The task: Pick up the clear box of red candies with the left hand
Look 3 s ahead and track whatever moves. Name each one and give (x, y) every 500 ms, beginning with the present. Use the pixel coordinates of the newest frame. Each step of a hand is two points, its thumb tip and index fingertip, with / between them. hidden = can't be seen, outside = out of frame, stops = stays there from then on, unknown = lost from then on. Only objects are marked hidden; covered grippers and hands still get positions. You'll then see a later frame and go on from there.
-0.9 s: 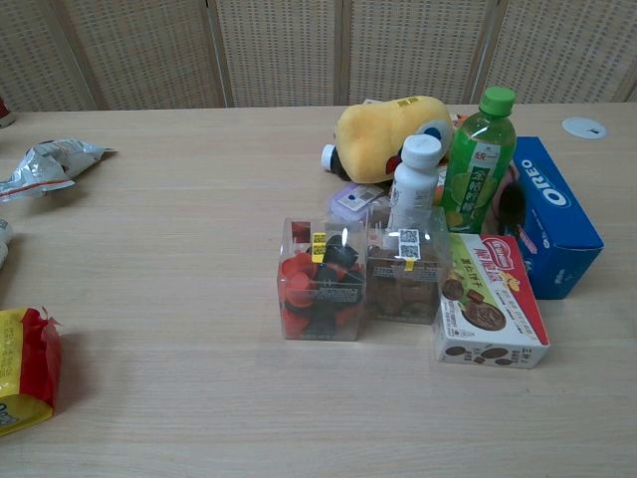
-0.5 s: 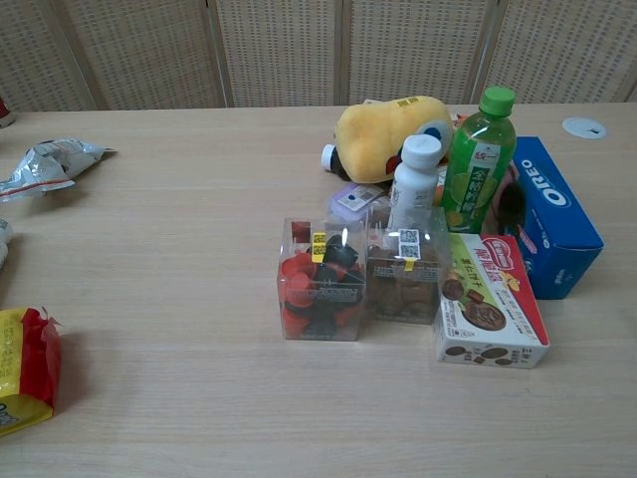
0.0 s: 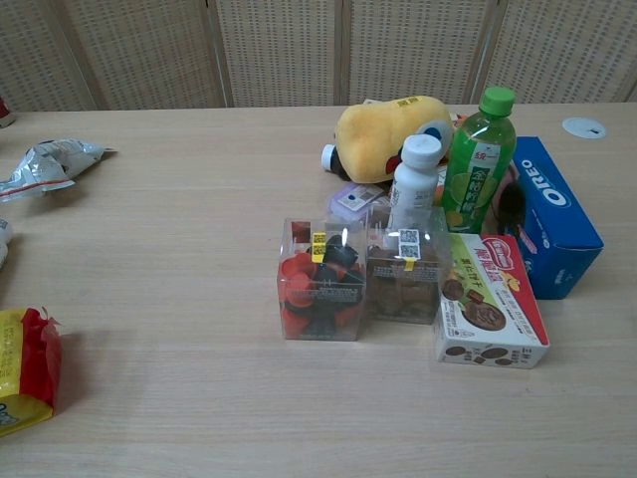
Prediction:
clear box of red and black candies: (321, 280) (321, 280) (321, 280) (321, 280) (321, 280) (292, 241) (243, 132)
left robot hand: outside (99, 254)/(129, 138) (226, 277)/(248, 176) (283, 304)/(301, 207) (303, 315)/(323, 202) (281, 269)/(292, 179) (233, 158)/(231, 71)

